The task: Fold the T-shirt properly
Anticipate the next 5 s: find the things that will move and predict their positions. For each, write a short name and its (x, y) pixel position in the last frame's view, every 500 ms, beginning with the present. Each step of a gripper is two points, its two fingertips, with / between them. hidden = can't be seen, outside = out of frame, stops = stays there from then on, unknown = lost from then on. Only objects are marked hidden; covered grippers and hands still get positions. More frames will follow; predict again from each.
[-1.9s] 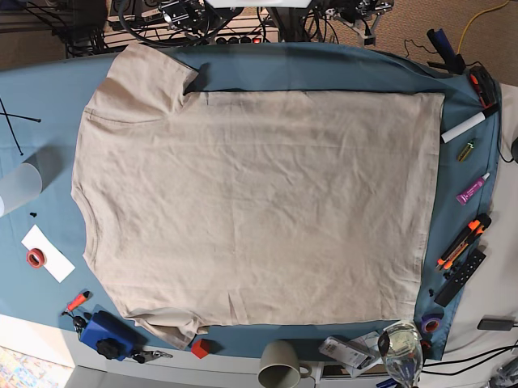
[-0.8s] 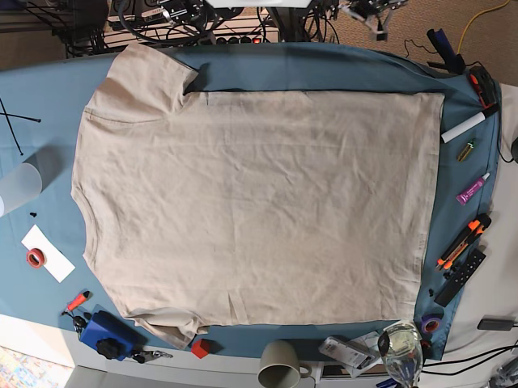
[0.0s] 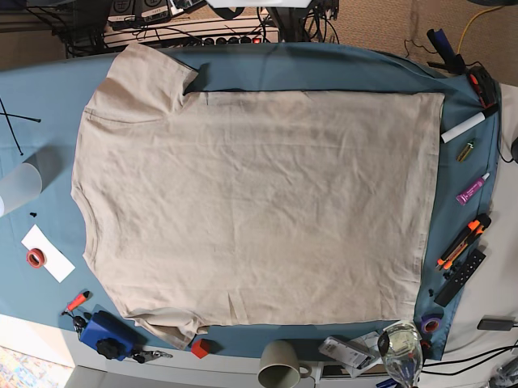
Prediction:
robot's left gripper: outside outside outside (397, 2)/(396, 2) (397, 2)/(396, 2) outside (394, 13)/(393, 13) (402, 47)/(384, 40) (449, 107)/(422, 108) (448, 116)/(424, 122) (452, 117)/(433, 121)
robot's right gripper: outside (137, 19)/(137, 19) (91, 51)/(91, 51) (100, 71)/(99, 71) (88, 65)/(72, 65) (116, 60)/(101, 60) (131, 74)/(118, 74) (132, 66)/(120, 65) stops

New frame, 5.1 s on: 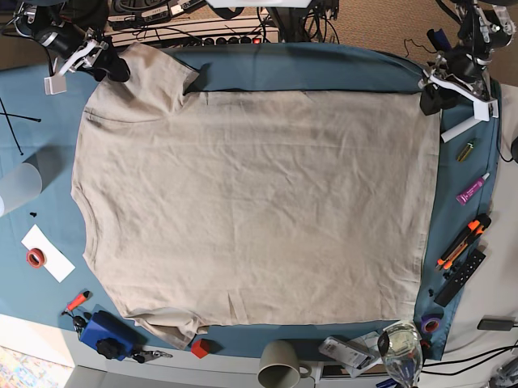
robot's left gripper: (444, 111)/(428, 116) (449, 109)/(433, 115) (438, 107)/(423, 112) (436, 114)/(421, 118) (429, 116)/(428, 116) (443, 112)/(426, 117) (428, 109)/(411, 113) (383, 110)/(366, 112) (417, 104)/(417, 104) (428, 102)/(427, 103) (453, 134)/(447, 134)
robot's right gripper: (133, 64)/(120, 64) (133, 64)/(120, 64) (142, 64)/(130, 63) (150, 65)/(142, 64) (147, 61)/(147, 60) stops

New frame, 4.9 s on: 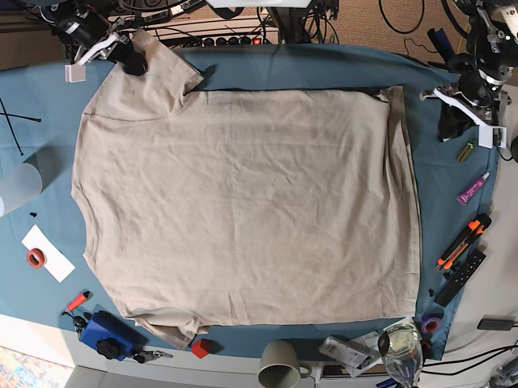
beige T-shirt: (243, 203) (243, 203) (243, 203) (243, 203) (243, 203) (243, 203) (243, 203) (251, 194) (258, 173) (259, 172) (257, 181)
robot's left gripper: (448, 139)/(443, 139) (478, 132)/(449, 127) (464, 128)/(438, 130) (435, 107)/(414, 110) (427, 107)/(408, 111) (385, 110)/(364, 109) (388, 111)/(387, 111) (436, 107)/(435, 107) (441, 75)/(440, 76) (447, 87)/(446, 87) (455, 109)/(454, 109)
robot's right gripper: (149, 59)/(149, 59) (149, 59)/(149, 59) (149, 59)/(149, 59) (149, 59)/(149, 59) (149, 59)/(149, 59) (149, 59)/(149, 59) (149, 59)/(149, 59) (146, 61)/(145, 61) (121, 37)/(120, 37) (118, 55)/(118, 55) (112, 75)/(111, 75)

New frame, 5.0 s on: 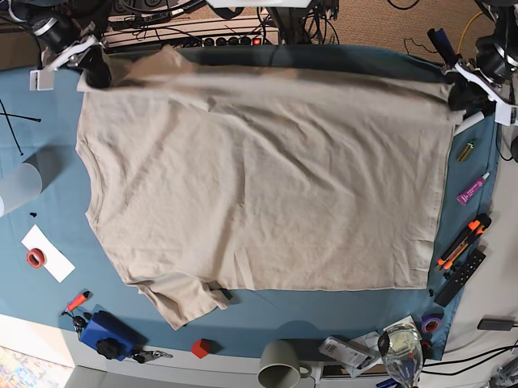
beige T-shirt: (257, 181) (257, 191) (256, 202) (256, 203) (256, 204) (256, 207) (256, 212) stops
robot's left gripper: (455, 109)/(454, 109) (462, 129)/(461, 129) (454, 150)/(452, 150) (452, 158)/(451, 158) (450, 159)/(449, 159) (450, 170)/(449, 170) (448, 189)/(447, 189) (439, 203)/(438, 203) (448, 206)/(438, 207) (468, 209)/(458, 212) (457, 179)/(442, 182)
robot's right gripper: (112, 75)/(111, 75) (109, 101)/(108, 101) (103, 123)/(103, 123) (98, 127)/(97, 127) (120, 147)/(119, 147) (130, 173)/(130, 173) (127, 192)/(127, 192) (122, 199)/(122, 199) (124, 201)/(119, 201) (129, 217)/(120, 216) (131, 213)/(123, 213)

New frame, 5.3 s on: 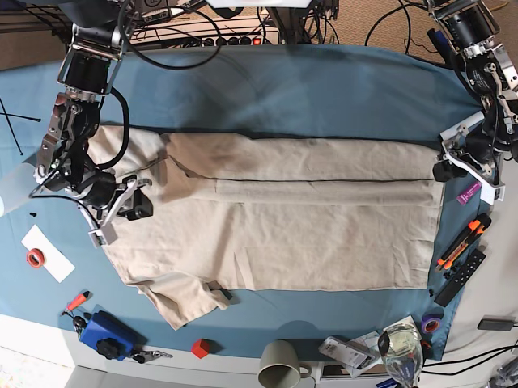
robot's left gripper: (453, 178)/(438, 182) (451, 182)/(436, 185) (441, 166)/(425, 168) (432, 162)/(416, 164) (432, 162)/(416, 164) (432, 162)/(416, 165) (432, 162)/(416, 165) (434, 168)/(417, 170) (432, 169)/(416, 170) (433, 170)/(416, 171) (464, 176)/(443, 180)
robot's right gripper: (151, 204)/(142, 207) (172, 198)/(163, 202) (182, 191)/(174, 197) (183, 195)/(175, 200) (184, 196)/(175, 201) (181, 190)/(173, 195) (129, 182)/(121, 185) (83, 173)/(67, 174) (84, 151)/(68, 151) (105, 141)/(92, 138) (106, 140)/(94, 137)

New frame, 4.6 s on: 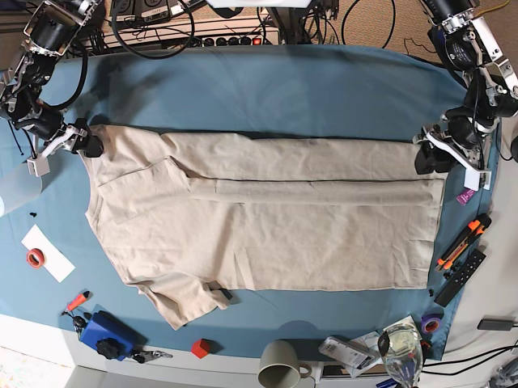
beige T-shirt: (256, 214) (256, 214) (256, 214) (256, 214) (256, 214) (256, 210) (255, 201) (253, 188) (252, 174) (257, 164) (257, 164)
robot's left gripper: (436, 174)/(419, 175) (458, 167)/(438, 172) (447, 168)/(429, 176) (435, 170)/(433, 170) (433, 167)/(432, 168) (441, 162)/(440, 163) (440, 148)/(438, 149) (439, 131)/(437, 132) (442, 117)/(441, 117) (452, 110)/(450, 111) (454, 118)/(448, 119)
robot's right gripper: (105, 141)/(93, 138) (107, 140)/(94, 137) (107, 140)/(95, 138) (104, 137)/(102, 137) (98, 148)/(97, 148) (99, 145)/(97, 145) (80, 134)/(78, 134) (84, 101)/(82, 101) (84, 97)/(83, 97) (85, 94)/(83, 93) (73, 105)/(68, 104)

